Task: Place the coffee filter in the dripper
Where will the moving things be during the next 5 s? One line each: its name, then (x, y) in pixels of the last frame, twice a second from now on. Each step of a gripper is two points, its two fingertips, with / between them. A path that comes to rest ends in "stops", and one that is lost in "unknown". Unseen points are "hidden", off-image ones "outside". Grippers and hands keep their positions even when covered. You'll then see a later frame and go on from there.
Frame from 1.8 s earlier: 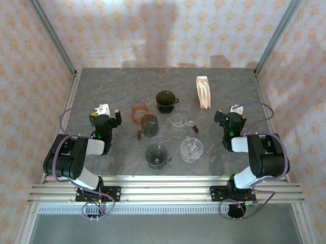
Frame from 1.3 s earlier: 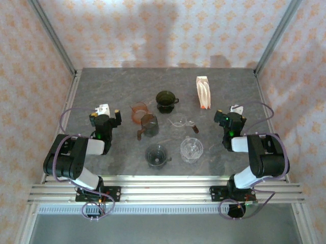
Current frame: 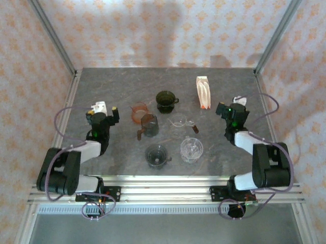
grey glass carafe with wooden handle: (149, 126) (149, 126) (149, 126) (149, 126) (149, 126) (149, 126) (150, 126) (149, 128) (145, 132) (140, 136) (139, 137)
smoky grey dripper: (157, 156) (157, 156) (157, 156) (157, 156) (157, 156) (157, 156) (157, 156) (157, 156) (156, 155) (155, 155) (161, 144)
robot's left gripper: (94, 111)/(112, 108) (76, 116)/(85, 101) (103, 104)/(112, 95) (131, 130)/(144, 128) (134, 126)/(142, 125) (137, 121)/(143, 120) (140, 121)/(143, 121) (142, 123)/(142, 123) (135, 128)/(135, 128) (131, 132)/(132, 132) (129, 133)/(129, 133)
robot's right gripper: (223, 105)/(241, 110) (235, 97)/(249, 111) (219, 110)/(235, 121) (203, 134)/(220, 140) (197, 143)/(214, 147) (197, 142)/(214, 146) (186, 145)/(204, 144) (170, 145)/(183, 141) (161, 146)/(169, 143) (161, 147)/(165, 146) (161, 145)/(161, 145)

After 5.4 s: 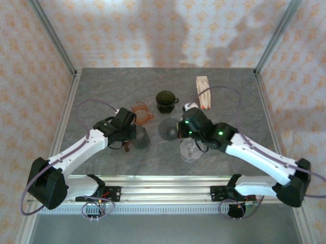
grey glass carafe with wooden handle: (139, 137) (160, 148) (162, 147) stops
smoky grey dripper: (170, 129) (188, 120) (185, 124) (181, 128) (172, 134) (162, 138) stops
robot's left gripper: (130, 133)/(130, 133) (153, 141)/(153, 141) (157, 140)/(158, 140) (151, 136)/(159, 138) (127, 126)/(147, 126) (124, 129)/(143, 129) stops
robot's right gripper: (180, 125)/(180, 125) (200, 117)/(200, 117) (202, 119)/(202, 119) (198, 122)/(199, 122) (176, 133)/(176, 133) (172, 132)/(172, 132) (172, 133)/(176, 133) (177, 121)/(191, 122) (204, 94)/(209, 94) (204, 92)/(208, 93) (204, 92)/(207, 92)

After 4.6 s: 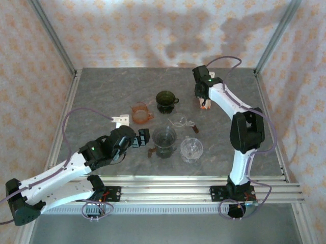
robot's right gripper: (204, 93)/(208, 93) (204, 89)/(207, 90) (202, 82)/(205, 82) (200, 84)/(204, 84) (201, 84)/(203, 84) (201, 85)/(202, 85) (202, 87)/(202, 87) (203, 82)/(206, 82) (200, 86)/(203, 86) stops

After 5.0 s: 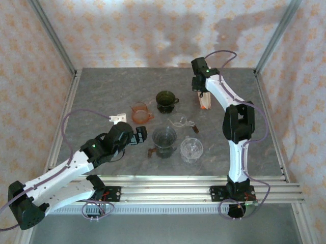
white paper coffee filter: (202, 94) (202, 94) (202, 94) (202, 94) (203, 93) (203, 96) (202, 106) (192, 119) (176, 134) (167, 137) (166, 134)
robot's right gripper: (200, 88)/(203, 88) (201, 90)/(202, 90) (201, 90)/(202, 90) (201, 90)/(202, 90) (202, 88)/(202, 88) (207, 85)/(207, 85) (210, 93)/(210, 93) (181, 124)/(181, 124) (170, 128)/(170, 128) (160, 130)/(160, 130) (155, 128)/(163, 126)

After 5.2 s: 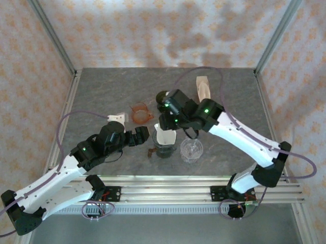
robot's left gripper: (130, 132)/(147, 130) (131, 133)/(148, 130) (132, 133)/(149, 130) (137, 131)/(153, 129) (143, 133)/(156, 131) (142, 133)/(155, 132) (142, 133)/(155, 132) (142, 133)/(155, 132) (141, 134)/(156, 133) stops
robot's right gripper: (163, 122)/(174, 120) (170, 127)/(177, 126) (171, 128)/(172, 128) (172, 128)/(172, 128) (174, 127)/(174, 127) (166, 129)/(177, 124) (165, 132)/(176, 128) (166, 136)/(177, 132) stops

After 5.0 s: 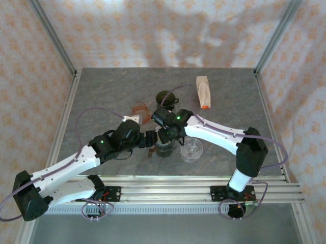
robot's right gripper: (165, 138)/(176, 133) (165, 138)/(176, 133) (165, 137)/(176, 133) (167, 129)/(179, 126) (170, 131)/(183, 128) (171, 138)/(181, 135) (170, 134)/(181, 130) (164, 131)/(176, 127) (162, 127)/(174, 124) (162, 127)/(175, 124) (166, 125)/(179, 123)

